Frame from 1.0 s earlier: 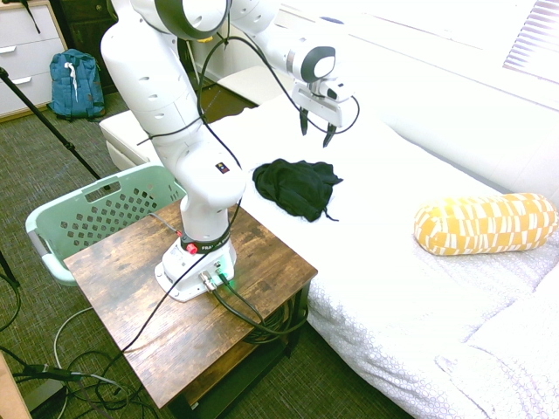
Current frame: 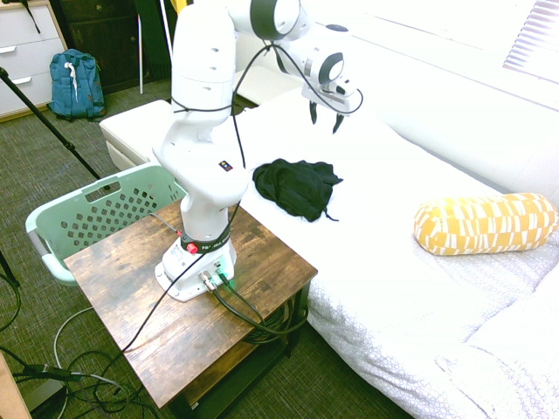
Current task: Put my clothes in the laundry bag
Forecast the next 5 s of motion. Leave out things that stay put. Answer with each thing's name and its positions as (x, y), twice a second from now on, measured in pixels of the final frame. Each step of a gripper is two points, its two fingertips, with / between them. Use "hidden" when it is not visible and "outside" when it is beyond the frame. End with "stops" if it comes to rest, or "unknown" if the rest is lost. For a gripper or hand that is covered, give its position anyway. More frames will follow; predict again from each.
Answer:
black garment: (296, 188) (296, 188) (296, 188) (296, 188) (295, 188) (294, 187) (290, 177) (284, 158) (266, 138) (213, 118) (146, 162)
robot gripper: (314, 124)/(334, 134) (305, 159)/(326, 167) (297, 190)/(319, 198) (296, 195)/(313, 201) (296, 197)/(307, 200) (297, 198)/(301, 199) (291, 177)/(294, 178) (281, 140)/(285, 141) (260, 107)/(263, 108) (204, 87)/(207, 87) (130, 117)/(134, 116)

